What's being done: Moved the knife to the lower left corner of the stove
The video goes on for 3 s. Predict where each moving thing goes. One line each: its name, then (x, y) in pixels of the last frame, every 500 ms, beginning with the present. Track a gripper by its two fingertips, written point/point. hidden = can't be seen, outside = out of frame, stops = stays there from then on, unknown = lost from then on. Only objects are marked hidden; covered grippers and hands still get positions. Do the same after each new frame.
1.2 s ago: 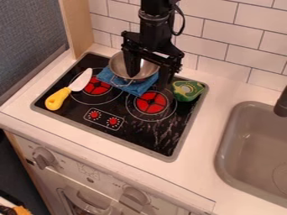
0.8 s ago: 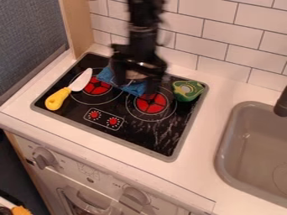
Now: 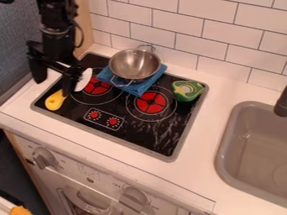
toy knife with yellow handle: (68, 90) (68, 90) (67, 89) (88, 88) (124, 85) (139, 103) (154, 121)
black robot gripper: (40, 82)/(67, 95) (36, 94)/(57, 104) (37, 104)/(54, 110) (58, 104)/(75, 110) (92, 102)/(113, 111) (109, 125)/(134, 132) (127, 148)/(155, 152)

